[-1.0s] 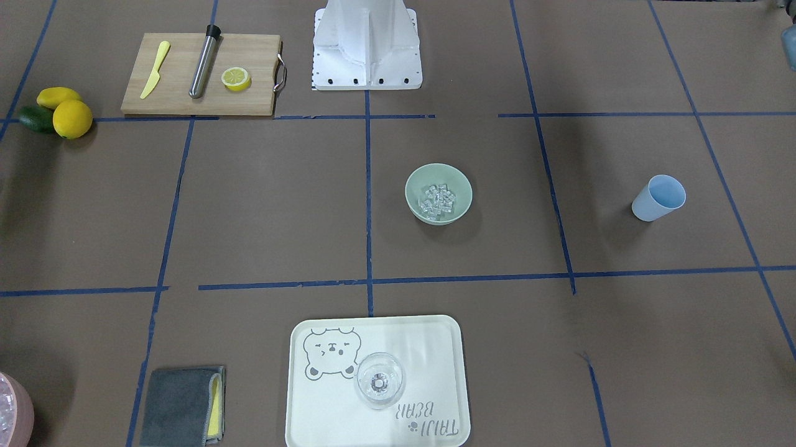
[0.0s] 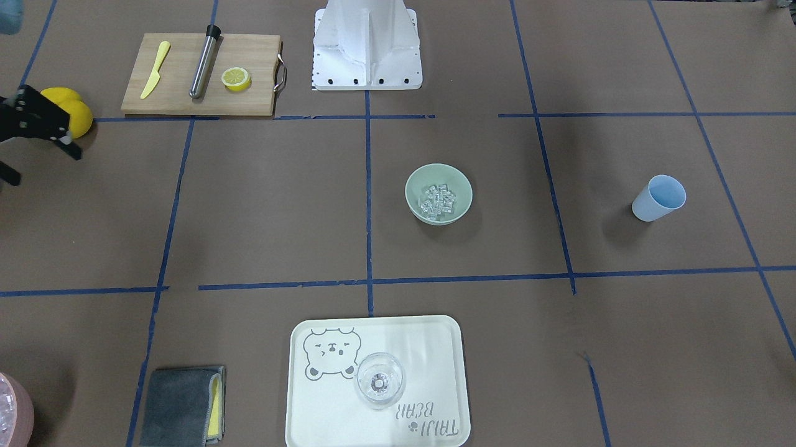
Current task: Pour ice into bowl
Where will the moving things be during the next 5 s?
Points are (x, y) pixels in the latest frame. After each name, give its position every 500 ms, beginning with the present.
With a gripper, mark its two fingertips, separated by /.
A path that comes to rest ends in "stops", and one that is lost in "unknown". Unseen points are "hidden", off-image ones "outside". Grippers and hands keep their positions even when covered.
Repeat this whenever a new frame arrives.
green bowl with ice: (438, 194) (438, 194) (438, 194) (438, 194) (438, 194) (438, 194) (440, 192) (445, 190) (449, 188) (337, 192) (197, 198)
robot's right gripper: (78, 157)/(21, 180) (244, 149)/(191, 166) (365, 152)/(314, 159) (417, 185)/(370, 189) (420, 191)/(379, 195) (421, 195)/(385, 199) (421, 196)/(392, 200) (410, 199)/(407, 200) (417, 197)/(415, 197) (351, 208)/(349, 208) (168, 219)/(166, 219)

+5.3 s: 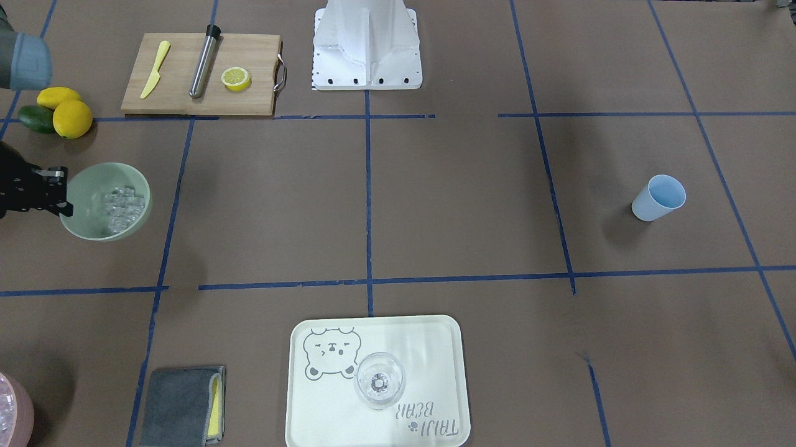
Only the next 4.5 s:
robot's right gripper: (70, 213)/(68, 213) (42, 205)/(40, 205) (58, 222)/(56, 223) (78, 221)/(77, 221) (85, 221)/(72, 224) (70, 222)/(28, 230) outside outside outside outside

